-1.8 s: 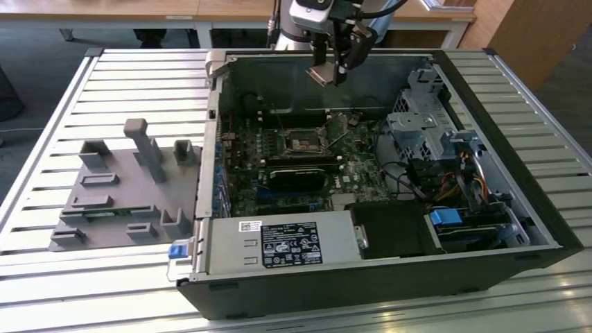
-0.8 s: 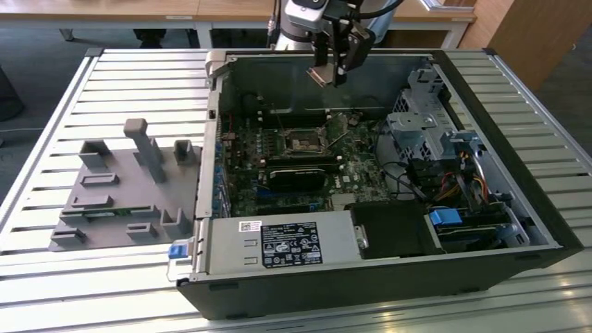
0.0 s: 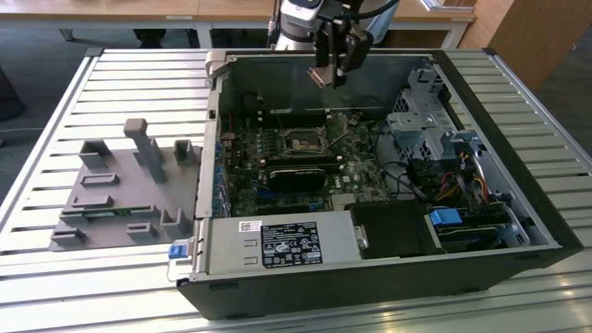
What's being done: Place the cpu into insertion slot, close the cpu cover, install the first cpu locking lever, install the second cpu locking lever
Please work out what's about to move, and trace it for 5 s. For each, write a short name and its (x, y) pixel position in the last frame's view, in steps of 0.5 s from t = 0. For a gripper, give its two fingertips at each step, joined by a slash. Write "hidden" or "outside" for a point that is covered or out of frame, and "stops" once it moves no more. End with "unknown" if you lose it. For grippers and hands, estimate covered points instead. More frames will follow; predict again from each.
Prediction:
gripper: (336, 94)/(321, 77) (335, 94)/(322, 78) (335, 95)/(322, 78) (334, 96)/(323, 79) (334, 96)/(323, 79) (333, 97)/(324, 80) (333, 98)/(324, 81) (333, 99)/(324, 82) (332, 101)/(324, 84) stops

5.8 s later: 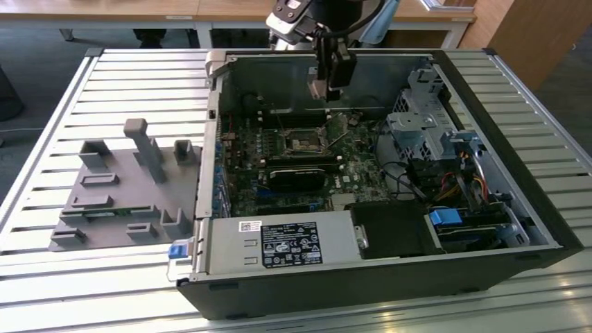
silver CPU chip: (321, 88) (321, 90) (320, 91) (320, 93) (320, 95) (320, 97) (320, 98) (320, 99) stops
gripper: (330, 107)/(323, 90) (329, 109)/(322, 91) (329, 110)/(322, 93) (328, 112)/(321, 95) (328, 113)/(321, 96) (328, 115)/(321, 98) (327, 116)/(321, 99) (327, 117)/(320, 99) stops

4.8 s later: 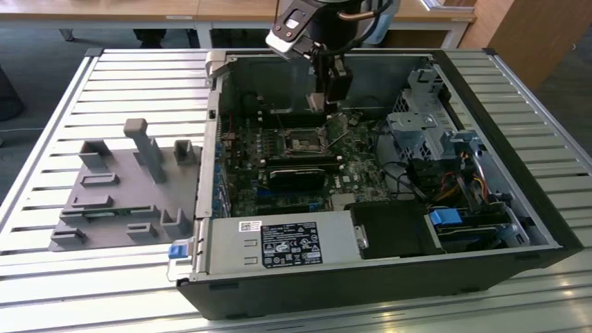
silver CPU chip: (320, 103) (320, 105) (320, 106) (319, 108) (319, 111) (319, 113) (318, 115) (317, 117) (315, 119) (313, 122) (312, 123)
gripper: (328, 119)/(321, 102) (327, 123)/(320, 106) (326, 125)/(320, 108) (326, 126)/(320, 110) (326, 128)/(320, 111) (325, 130)/(319, 113) (325, 132)/(319, 115) (324, 134)/(318, 118) (322, 136)/(317, 119) (320, 138)/(315, 121) (318, 141)/(314, 124)

